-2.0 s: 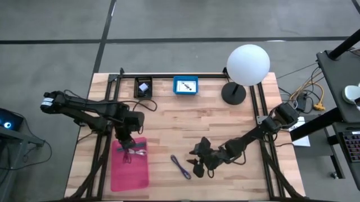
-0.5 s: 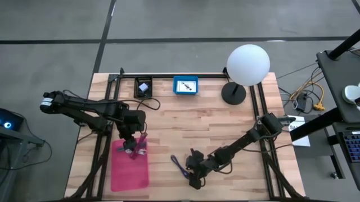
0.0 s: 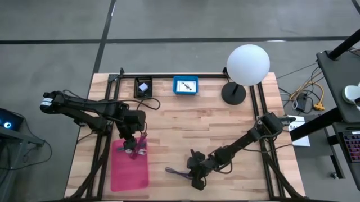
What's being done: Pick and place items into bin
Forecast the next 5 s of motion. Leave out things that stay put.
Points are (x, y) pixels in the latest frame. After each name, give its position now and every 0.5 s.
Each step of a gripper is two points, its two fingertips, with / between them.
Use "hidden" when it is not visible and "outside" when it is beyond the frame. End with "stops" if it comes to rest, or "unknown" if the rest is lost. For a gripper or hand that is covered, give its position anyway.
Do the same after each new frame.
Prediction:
purple coiled cable: (178, 173) (175, 161) (174, 149) (174, 136) (173, 124) (173, 125) (137, 148) (126, 156) (128, 157) (130, 164) (130, 166)
robot's left gripper: (133, 145)/(134, 150) (142, 140)/(142, 146) (160, 129)/(158, 136) (171, 119)/(171, 127) (173, 117)/(173, 123) (172, 122)/(172, 122) (147, 144)/(147, 144) (131, 154)/(131, 155) (131, 159)/(131, 161) (131, 158)/(131, 163) (139, 143)/(141, 149)
robot's right gripper: (189, 176)/(189, 175) (183, 164)/(183, 164) (183, 134)/(183, 134) (179, 129)/(179, 129) (179, 130)/(179, 130) (179, 130)/(179, 130) (178, 147)/(178, 146) (179, 145)/(179, 144) stops

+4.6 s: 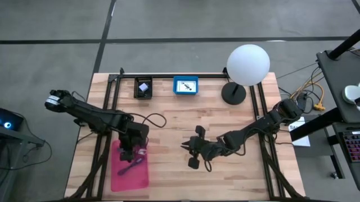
magenta coiled cable: (138, 146) (138, 146) (138, 146) (137, 148) (134, 153) (129, 161) (129, 169) (136, 174) stops
robot's left gripper: (131, 157)/(131, 163) (138, 142)/(140, 148) (138, 144)/(142, 149) (139, 144)/(141, 148) (138, 148)/(139, 148) (130, 162)/(130, 162) (131, 168)/(131, 169) (132, 167)/(131, 171) (149, 156)/(146, 161) (153, 117)/(152, 123) (147, 110)/(147, 110)
robot's right gripper: (181, 145)/(181, 144) (182, 146)/(182, 144) (182, 145)/(183, 144) (182, 145)/(183, 144) (182, 145)/(183, 144) (182, 145)/(183, 144) (182, 145)/(183, 144) (183, 145)/(183, 144) (183, 145)/(183, 144) (182, 142)/(182, 140) (180, 120)/(180, 119)

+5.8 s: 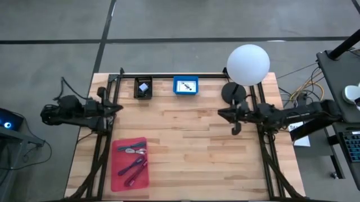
robot's left gripper: (127, 108)/(127, 108) (134, 116)/(134, 116) (141, 124)/(141, 124) stops
robot's right gripper: (216, 112)/(216, 111) (226, 110)/(226, 109) (226, 111)/(226, 111) (225, 114)/(225, 114) (229, 115)/(229, 115) (229, 111)/(229, 111) stops

